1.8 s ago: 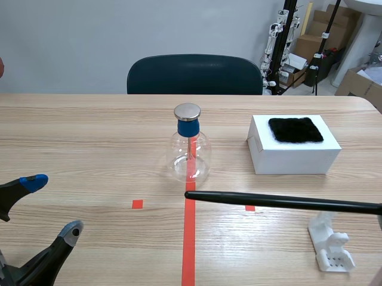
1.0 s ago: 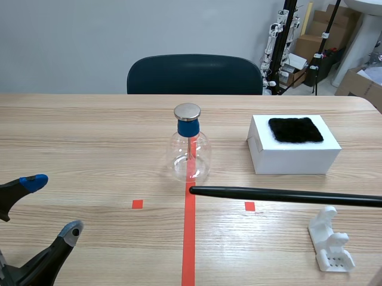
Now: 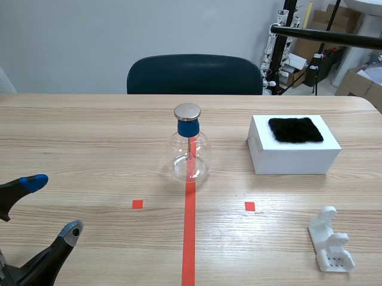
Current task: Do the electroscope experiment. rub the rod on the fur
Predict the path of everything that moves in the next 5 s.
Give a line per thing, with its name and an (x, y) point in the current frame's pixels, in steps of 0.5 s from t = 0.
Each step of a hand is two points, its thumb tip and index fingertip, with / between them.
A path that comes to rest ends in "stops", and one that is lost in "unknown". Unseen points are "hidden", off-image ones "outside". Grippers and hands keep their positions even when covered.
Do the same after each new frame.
black rubber rod: (330, 37) (343, 82) (343, 103) (341, 117) (341, 122) (341, 124) (339, 124) (338, 124) (334, 127) (341, 123) (336, 123)
human hand: outside outside outside outside outside outside outside outside outside (35, 71)/(42, 80) (61, 68)/(67, 79)

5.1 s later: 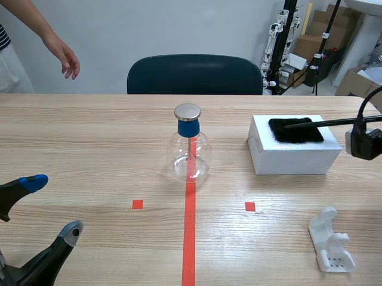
black rubber rod: (334, 123) (340, 117) (346, 111) (341, 110) (337, 109) (338, 109) (331, 107) (332, 106) (331, 104) (339, 57) (321, 82)
human hand: (67, 67)/(73, 79) (74, 70)/(80, 81) (80, 74)/(87, 83) (75, 74)/(81, 83) (67, 74)/(72, 84) (42, 75)/(50, 84) (16, 76)/(26, 85) outside outside outside outside

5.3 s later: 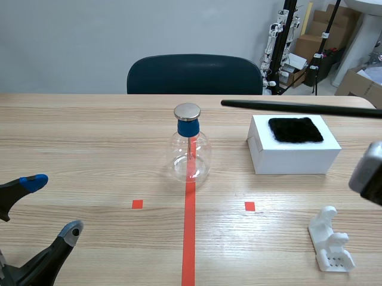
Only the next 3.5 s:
black rubber rod: (306, 108) (285, 145) (247, 130) (209, 116) stops

